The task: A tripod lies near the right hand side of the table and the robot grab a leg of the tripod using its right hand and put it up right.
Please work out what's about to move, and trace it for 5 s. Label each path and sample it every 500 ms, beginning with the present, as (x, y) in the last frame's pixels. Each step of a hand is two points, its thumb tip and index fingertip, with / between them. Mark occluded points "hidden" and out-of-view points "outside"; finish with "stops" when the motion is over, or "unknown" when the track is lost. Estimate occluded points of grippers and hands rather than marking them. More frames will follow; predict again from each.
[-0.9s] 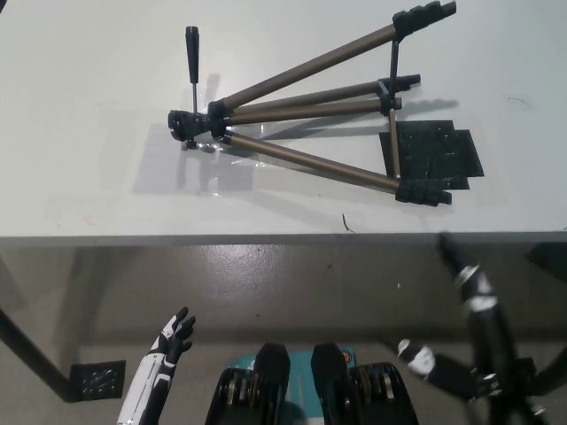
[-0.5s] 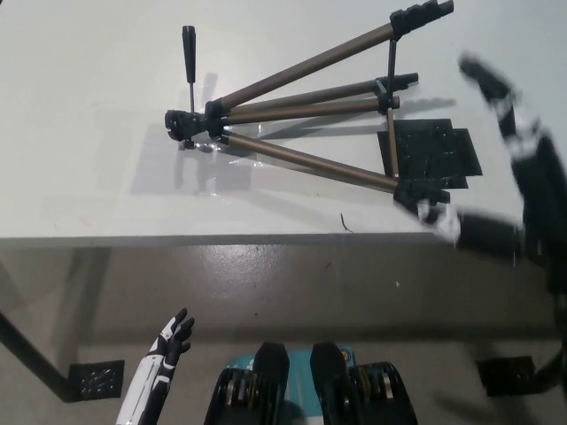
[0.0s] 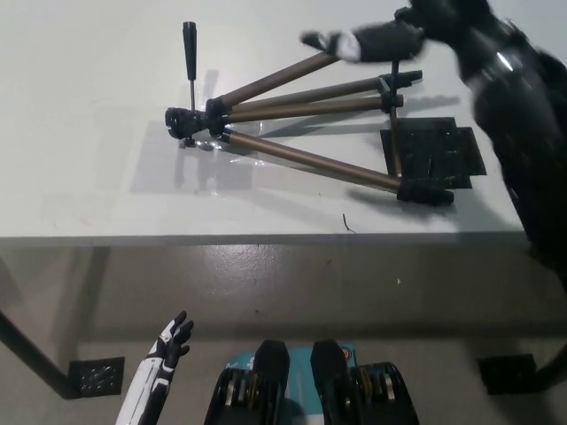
bronze and black tripod: (317, 110) (317, 110) (317, 110) (318, 113) (319, 113) (330, 58) (329, 41) (333, 61) (337, 75) stops
left robot hand: (188, 348)/(191, 322) (187, 349)/(191, 323) (187, 351)/(191, 325) (187, 352)/(192, 326) (188, 352)/(194, 327) (193, 354)/(201, 330) (196, 359)/(204, 336) (198, 367)/(206, 344) stops
right robot hand: (303, 38)/(377, 0) (273, 81)/(299, 9) (322, 72)/(335, 34) (352, 71)/(355, 53) (354, 75)/(358, 53) (373, 29)/(384, 11) (382, 13)/(397, 0) (382, 56)/(387, 44) (374, 90)/(387, 65) (349, 104)/(405, 47) (359, 114)/(411, 58)

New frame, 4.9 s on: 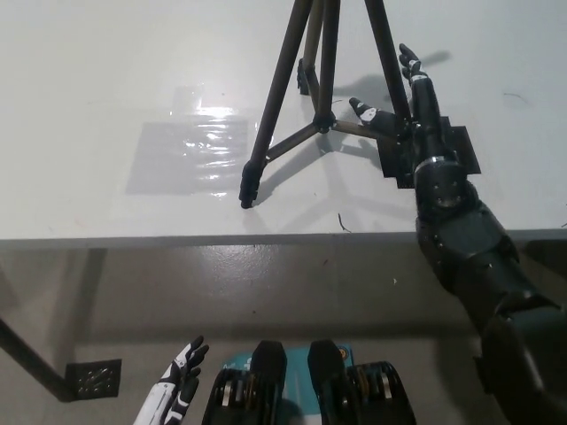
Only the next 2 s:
right robot hand: (352, 100)/(401, 45) (390, 167)/(451, 107) (431, 240)/(501, 174) (402, 367)/(479, 264) (408, 352)/(404, 325)

